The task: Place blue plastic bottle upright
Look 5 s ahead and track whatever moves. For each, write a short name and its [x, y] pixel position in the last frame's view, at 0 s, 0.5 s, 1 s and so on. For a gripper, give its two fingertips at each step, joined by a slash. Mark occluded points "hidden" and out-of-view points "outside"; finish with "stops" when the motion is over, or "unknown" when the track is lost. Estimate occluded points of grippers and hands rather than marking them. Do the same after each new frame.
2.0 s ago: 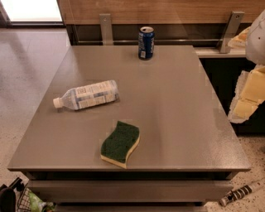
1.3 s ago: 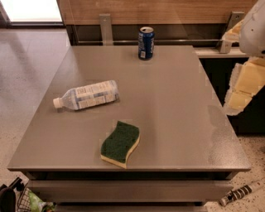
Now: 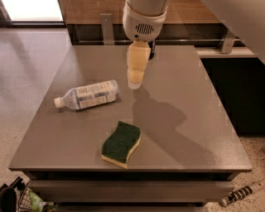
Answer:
robot gripper with yellow fingers: [134, 87]/[130, 31] [122, 89]/[118, 38] [114, 90]/[109, 41] [107, 90]/[102, 44] [101, 91]/[95, 46] [98, 99]/[91, 54] [92, 107]/[86, 63] [93, 113]/[88, 74] [93, 109]/[90, 83] [92, 106]/[89, 87] [92, 106]/[89, 87]

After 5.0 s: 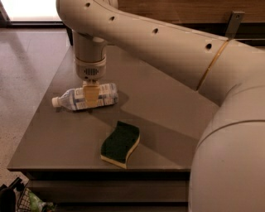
clear plastic bottle with blue and white label: [87, 97] [91, 85] [97, 72] [96, 80] [93, 76] [92, 64] [99, 51] [107, 56] [110, 63] [110, 65] [111, 66]
robot gripper with yellow fingers: [92, 106]/[89, 87] [95, 94]/[94, 75] [100, 80]/[101, 63] [100, 90]/[101, 70] [96, 88]/[97, 67] [93, 78]/[95, 59] [96, 64]/[102, 47] [102, 68]/[109, 53] [105, 74]/[113, 60] [105, 77]/[113, 63] [106, 79]/[113, 63]

